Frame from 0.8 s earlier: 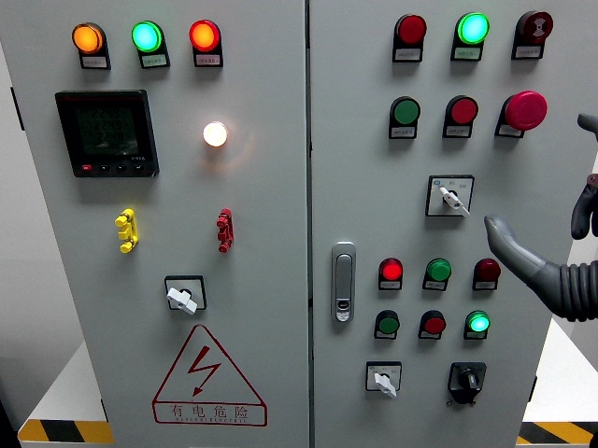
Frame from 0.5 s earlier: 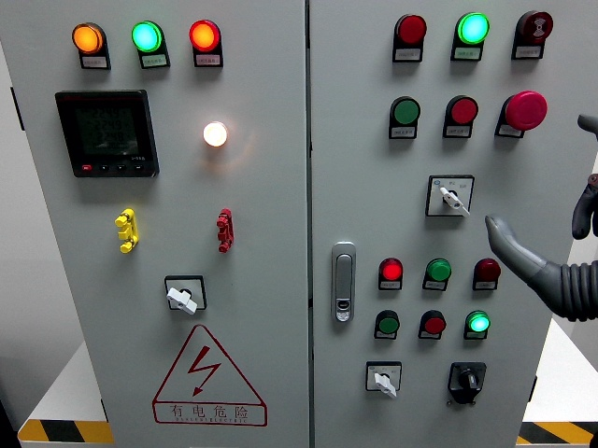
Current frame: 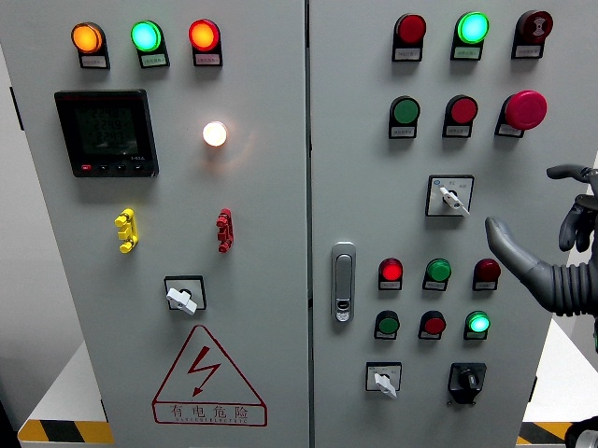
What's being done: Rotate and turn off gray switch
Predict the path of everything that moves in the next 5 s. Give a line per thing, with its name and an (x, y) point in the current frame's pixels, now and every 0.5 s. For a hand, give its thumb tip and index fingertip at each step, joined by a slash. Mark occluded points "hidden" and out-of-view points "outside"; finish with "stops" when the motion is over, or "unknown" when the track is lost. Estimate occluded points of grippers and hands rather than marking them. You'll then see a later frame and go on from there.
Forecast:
gray robot hand: (490, 221)/(549, 173) (474, 226)/(519, 207) (446, 224)/(487, 206) (426, 221)/(466, 203) (419, 216)/(459, 200) (418, 213)/(459, 200) (422, 212)/(461, 201) (437, 203)/(462, 203) (443, 199)/(462, 203) (443, 198)/(462, 203) (449, 194)/(465, 209)

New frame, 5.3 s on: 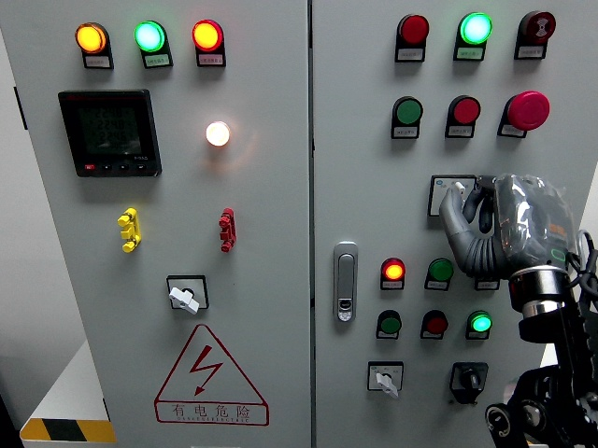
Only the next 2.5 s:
gray robot hand: (453, 190)/(467, 214) (461, 190)/(472, 207) (492, 205)/(498, 206) (506, 225)/(520, 194) (508, 244)/(542, 175) (509, 252)/(555, 169)

